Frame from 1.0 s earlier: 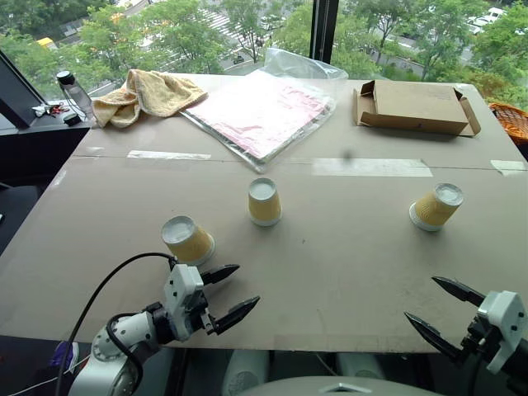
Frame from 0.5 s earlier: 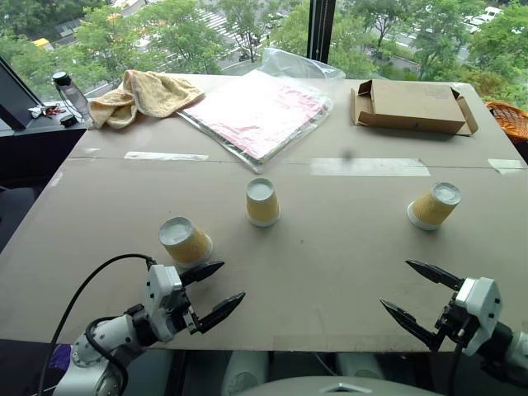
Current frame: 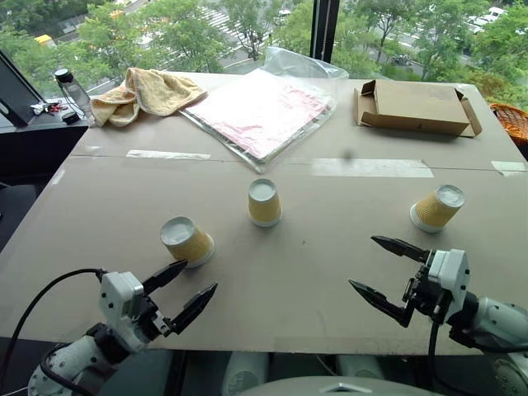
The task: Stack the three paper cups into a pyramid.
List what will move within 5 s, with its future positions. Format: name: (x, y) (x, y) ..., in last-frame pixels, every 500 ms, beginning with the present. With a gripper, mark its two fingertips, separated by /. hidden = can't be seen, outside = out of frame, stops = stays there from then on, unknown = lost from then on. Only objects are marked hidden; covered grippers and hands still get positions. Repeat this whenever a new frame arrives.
yellow paper cup: (187, 241) (187, 241) (187, 241) (228, 240) (279, 238) (325, 234) (343, 222) stops
yellow paper cup: (265, 202) (265, 202) (265, 202) (265, 202) (265, 202) (265, 202) (265, 202) (265, 202) (265, 202) (266, 202) (279, 207)
left gripper: (187, 261)/(218, 283) (166, 254)/(197, 271) (160, 241)/(192, 257) (211, 229)/(237, 246) (276, 222)/(292, 243) (330, 216)/(340, 239) (348, 200)/(360, 217) (336, 165)/(354, 186) (281, 146)/(302, 166) (248, 181)/(263, 201) (276, 187)/(289, 206)
right gripper: (370, 237)/(348, 280) (361, 235)/(340, 276) (361, 233)/(340, 276) (380, 248)/(355, 287) (404, 266)/(373, 301) (423, 277)/(387, 310) (430, 278)/(390, 308) (429, 262)/(390, 291) (421, 249)/(385, 280) (411, 248)/(378, 282) (408, 256)/(376, 292)

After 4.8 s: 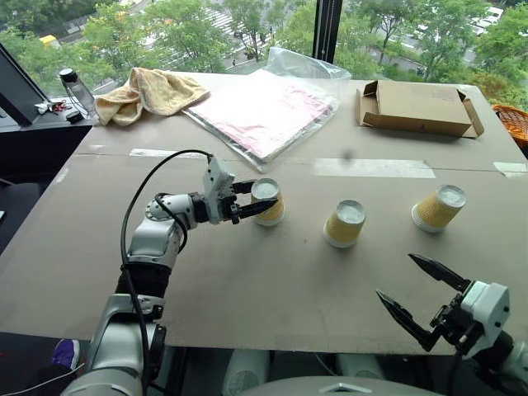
yellow paper cup: (267, 202) (296, 215) (301, 219) stops
yellow paper cup: (436, 208) (436, 208) (436, 208) (436, 208) (437, 206) (412, 184) (372, 172) (337, 187) (333, 192) (334, 198) (334, 198)
left gripper: (264, 182)/(278, 200) (295, 194)/(305, 215) (298, 196)/(311, 225) (285, 204)/(294, 239) (284, 209)/(291, 251) (265, 209)/(273, 250) (232, 207)/(239, 243) (214, 205)/(219, 238) (214, 198)/(219, 231) (229, 196)/(236, 224) (220, 214)/(231, 239)
right gripper: (408, 254)/(376, 290) (408, 260)/(375, 295) (418, 250)/(380, 281) (455, 220)/(411, 238) (469, 194)/(431, 200) (437, 163)/(407, 173) (392, 145)/(366, 163) (350, 157)/(328, 180) (352, 166)/(326, 199) (412, 172)/(382, 205) (447, 235)/(414, 257)

